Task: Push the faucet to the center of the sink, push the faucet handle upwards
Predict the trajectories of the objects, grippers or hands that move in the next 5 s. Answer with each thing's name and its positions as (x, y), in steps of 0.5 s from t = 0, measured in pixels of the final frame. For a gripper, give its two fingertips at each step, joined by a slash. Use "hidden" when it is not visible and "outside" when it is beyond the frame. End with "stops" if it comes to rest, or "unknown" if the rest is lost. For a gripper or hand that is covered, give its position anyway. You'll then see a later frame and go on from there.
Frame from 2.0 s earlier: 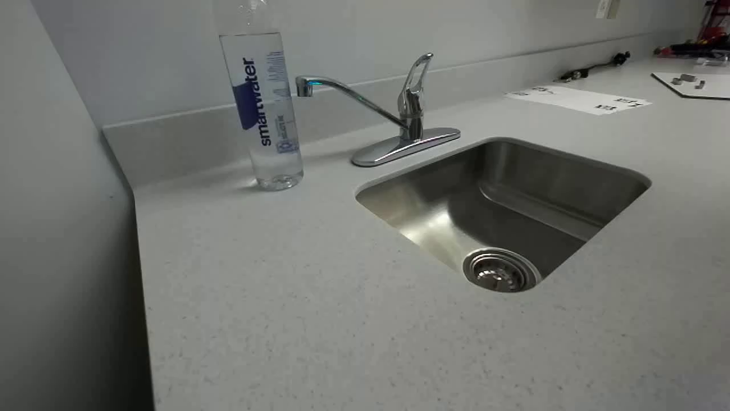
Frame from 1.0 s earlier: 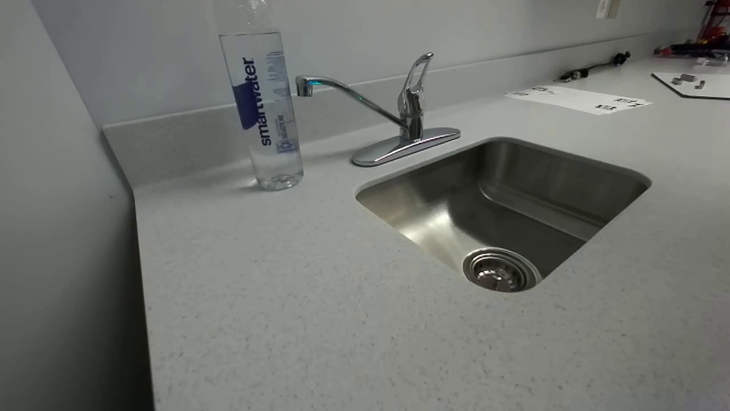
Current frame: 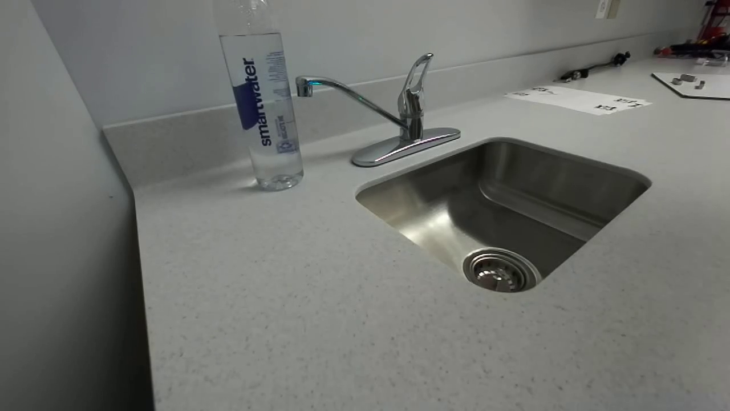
gripper: outside outside outside outside outside (610, 7)/outside (505, 6)/outside (445, 1)/outside (443, 6)/outside (416, 27)/(373, 15) (363, 20)/(314, 4)

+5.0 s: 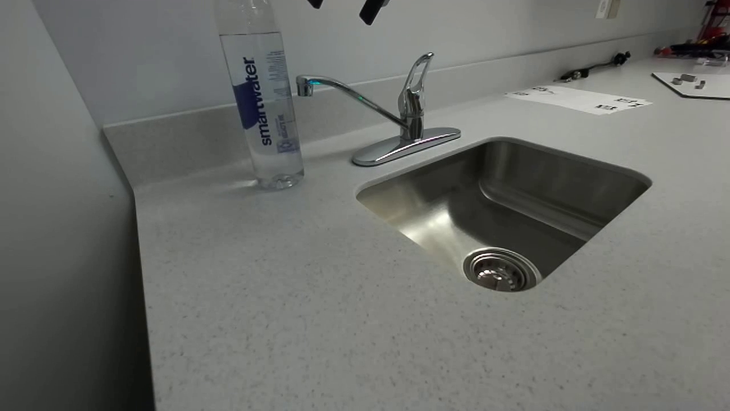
chrome faucet spout: (348, 97) (348, 97) (348, 97) (348, 97) (350, 98) (354, 99) (358, 100) (367, 101) (384, 103) (408, 103) (429, 102)
gripper: (363, 20)/(314, 4) (352, 33)/(306, 20) (350, 59)/(306, 52) (349, 83)/(306, 79) (353, 84)/(309, 81) (362, 86)/(319, 83) (371, 86)/(328, 85) (382, 87)/(339, 87) (404, 86)/(362, 90) (431, 83)/(393, 91) (453, 81)/(417, 91)

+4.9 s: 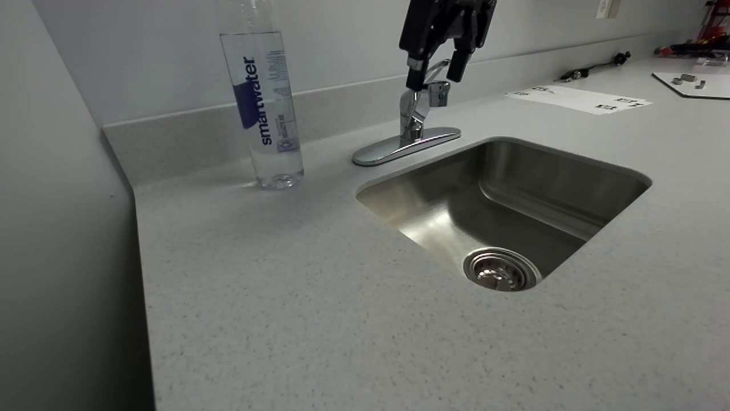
chrome faucet spout: (428, 103) (441, 100) (453, 98) (459, 97) (459, 97) (459, 97) (459, 97) (461, 97) (466, 96) (469, 95) (473, 95)
gripper: (451, 81)/(415, 91) (472, 78)/(437, 89) (495, 71)/(462, 82) (502, 72)/(470, 85) (491, 64)/(459, 75) (485, 71)/(455, 82) (487, 80)/(459, 92) (489, 81)/(461, 92) (495, 79)/(467, 91) (499, 78)/(470, 90) (502, 77)/(472, 89)

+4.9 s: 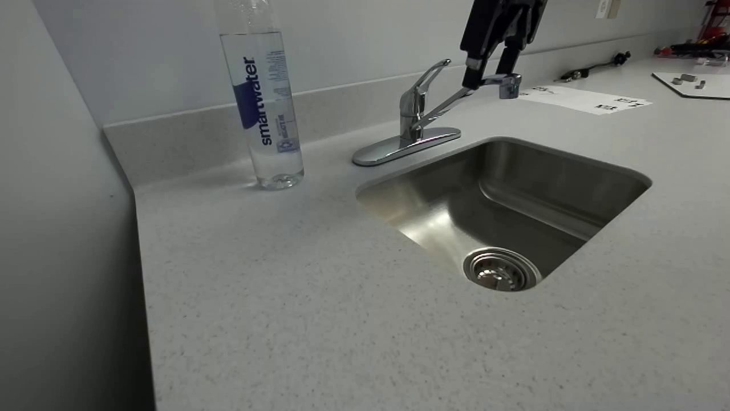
chrome faucet handle: (423, 85) (423, 85) (423, 85) (423, 85) (423, 85) (421, 83) (416, 80) (410, 76) stops
gripper: (501, 77)/(471, 89) (511, 75)/(482, 87) (499, 74)/(471, 85) (464, 65)/(443, 70) (457, 71)/(454, 71) (455, 78)/(455, 79) (424, 70)/(424, 70) (393, 42)/(392, 42) (379, 34)/(379, 34) (381, 11)/(381, 11) outside

